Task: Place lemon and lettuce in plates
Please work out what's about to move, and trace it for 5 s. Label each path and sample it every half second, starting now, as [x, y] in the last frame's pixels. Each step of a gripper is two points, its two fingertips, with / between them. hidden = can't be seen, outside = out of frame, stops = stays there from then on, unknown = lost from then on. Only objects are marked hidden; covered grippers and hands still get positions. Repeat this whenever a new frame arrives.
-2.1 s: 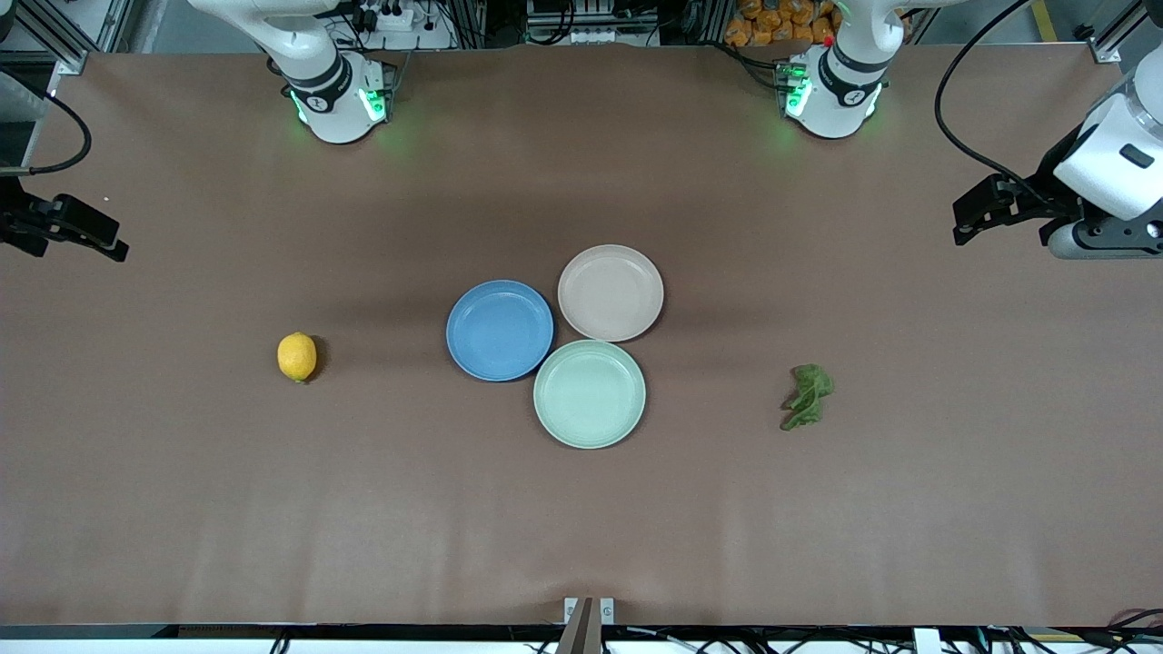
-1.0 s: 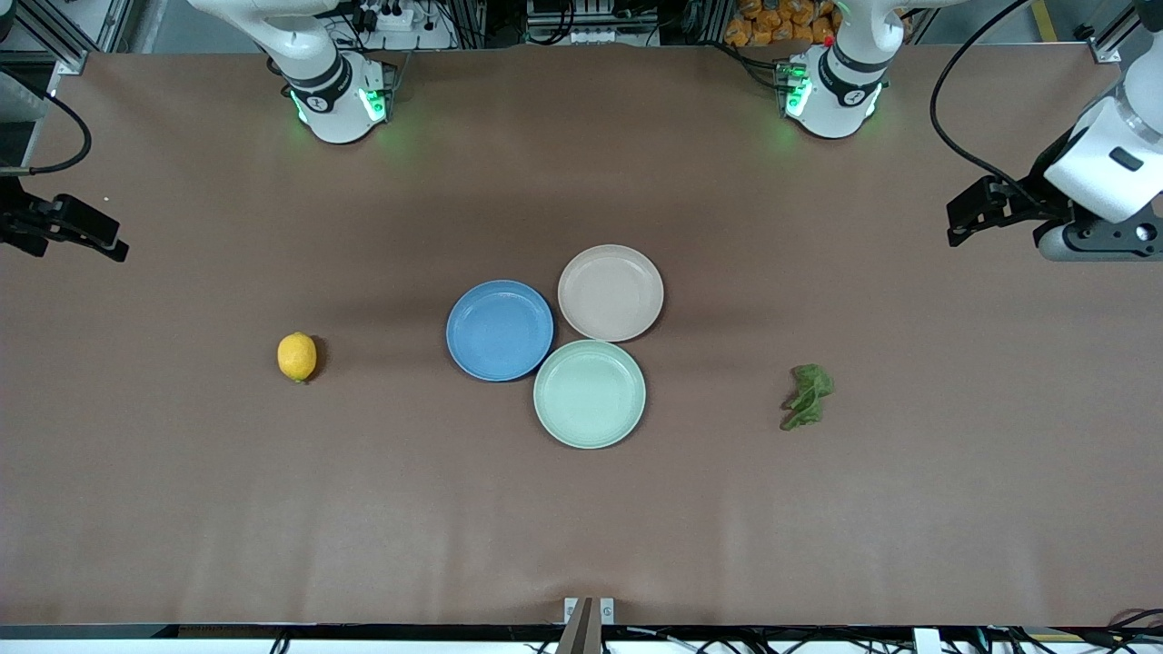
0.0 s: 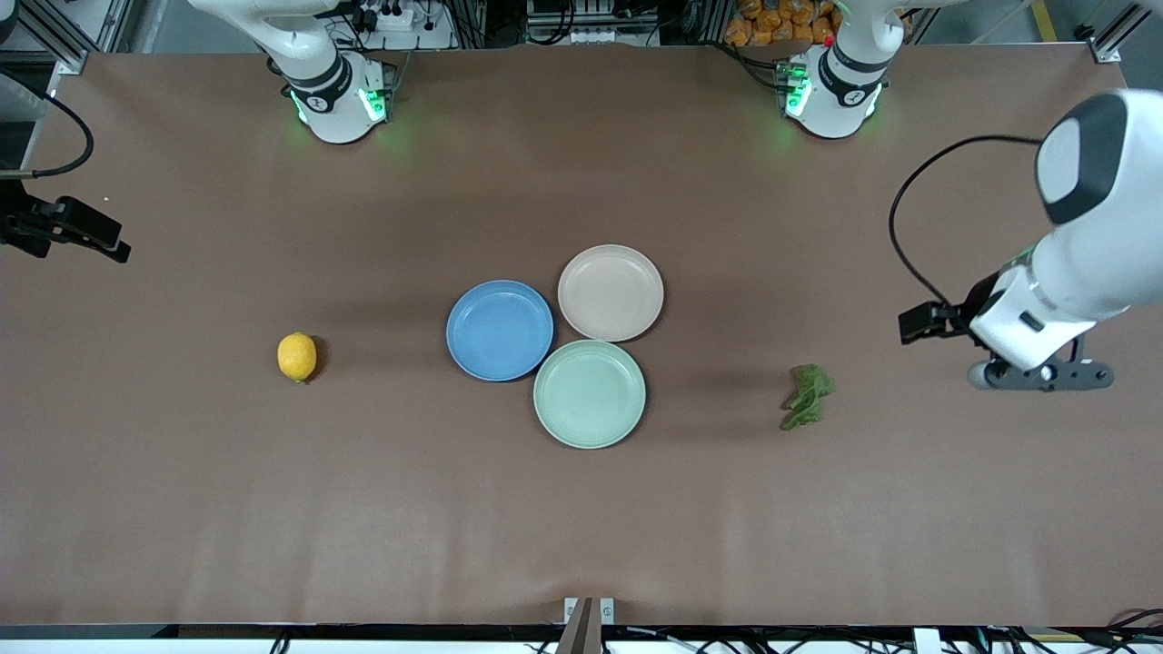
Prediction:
robot's left gripper: [905, 340]/[971, 340] [886, 357]/[949, 358] [868, 363]/[929, 365] [835, 368]/[893, 373] [810, 380]/[865, 388] [793, 392]/[844, 400] [787, 392]/[836, 402] [783, 389]/[831, 400] [787, 388]/[829, 399] [804, 395]/[809, 396] [809, 385]/[811, 386]
robot's right gripper: [51, 251]/[125, 255] [52, 251]/[125, 256] [59, 245]/[131, 249] [99, 263]/[168, 265] [136, 289]/[200, 291] [164, 306]/[224, 308] [191, 319]/[247, 321] [213, 327]/[266, 330] [232, 336]/[283, 338] [252, 346]/[300, 348] [267, 352]/[314, 354]

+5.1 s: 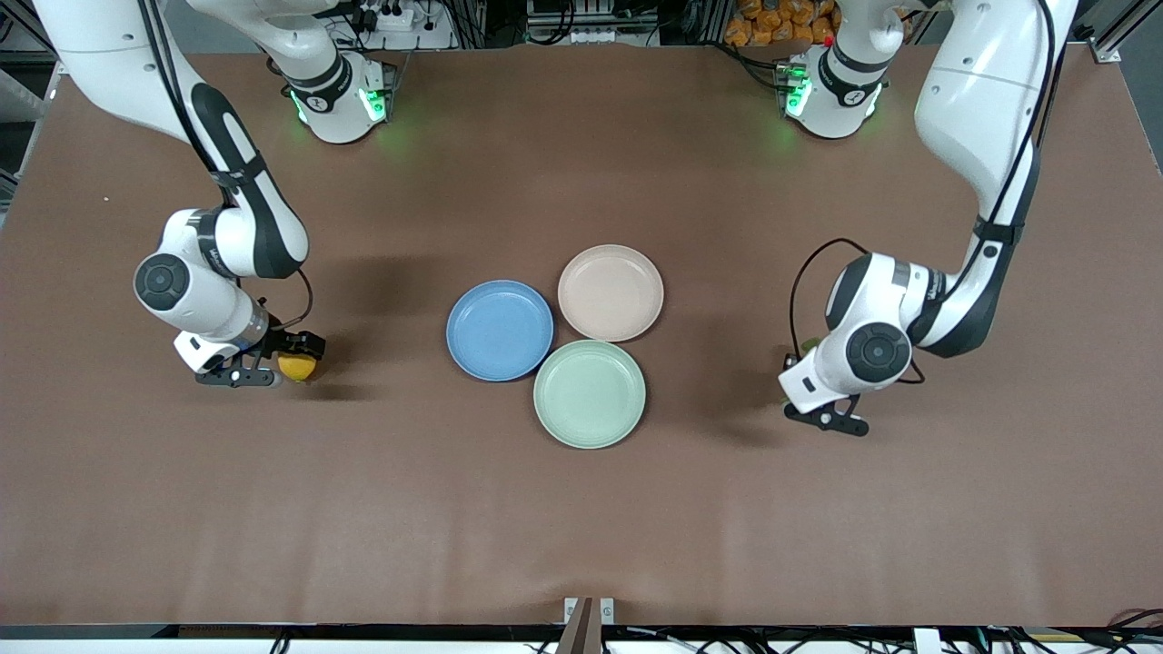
yellow lemon: [298, 356] [298, 356] [298, 356] [298, 356] [298, 356] [301, 357] [322, 356] [373, 348] [425, 340] [468, 328] [493, 322]
green lettuce leaf: [809, 371] hidden hidden hidden hidden hidden hidden hidden [618, 278] stops
robot's left gripper: [812, 375]/[814, 375] [805, 349]/[807, 350] [755, 332]/[757, 332] [714, 312]/[716, 312] [691, 299]/[693, 299] [665, 282]/[666, 281] [625, 271]/[627, 271] [608, 275]/[636, 270] [620, 303]/[667, 294] [663, 348]/[711, 334] [728, 383]/[778, 370]
robot's right gripper: [270, 353]/[316, 355] [277, 355]/[322, 356] [280, 357]/[325, 358] [291, 358]/[319, 359] [291, 358]/[319, 358] [293, 357]/[321, 357] [307, 355]/[335, 355] [354, 350]/[382, 352] [414, 339]/[443, 340] [454, 321]/[484, 322] [482, 318]/[511, 318]

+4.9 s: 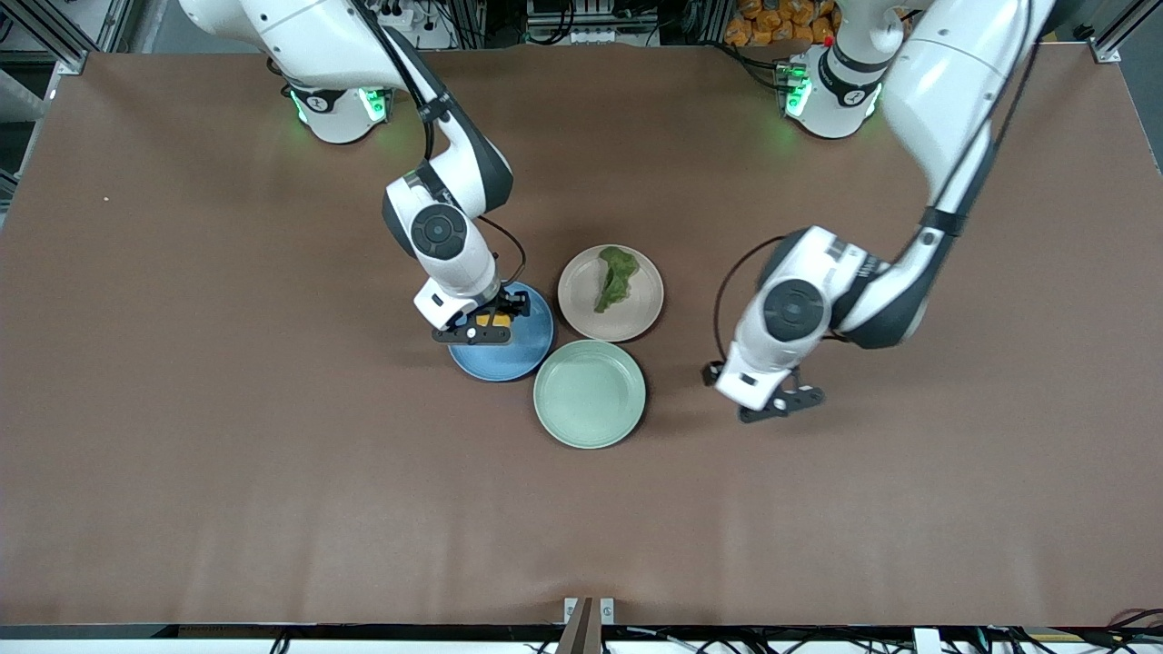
robot's left gripper: [718, 379]/[768, 365] [757, 383]/[809, 371] [775, 374]/[828, 364] [797, 345]/[851, 341] [820, 324]/[877, 320] [854, 309]/[916, 304] [887, 293]/[953, 287] [903, 264]/[974, 260] [928, 239]/[1003, 239] [930, 223]/[1005, 223] [939, 226]/[1014, 225]
robot's right gripper: [481, 316]/[511, 316] [485, 325]/[513, 325] [485, 329]/[513, 328] [477, 330]/[522, 329] [474, 339]/[520, 338] [456, 345]/[504, 346] [426, 358]/[477, 354] [374, 378]/[428, 372] [326, 388]/[380, 382] [286, 395]/[340, 390] [237, 388]/[292, 387]

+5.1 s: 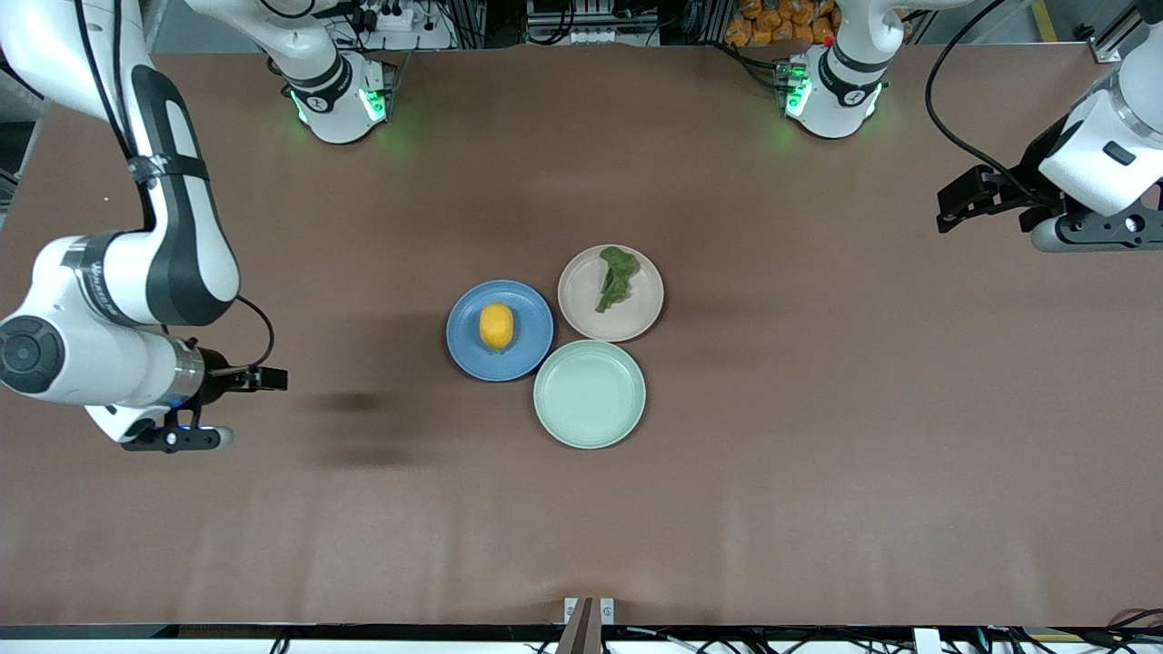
robot's right gripper: [227, 385]/[282, 383] [203, 360]/[260, 360] [176, 325]/[234, 325] [153, 307]/[214, 307] [123, 299]/[189, 298] [84, 285]/[158, 281] [57, 263]/[138, 259] [25, 282]/[109, 280] [28, 286]/[111, 285] [34, 281]/[114, 284] [52, 272]/[127, 276]

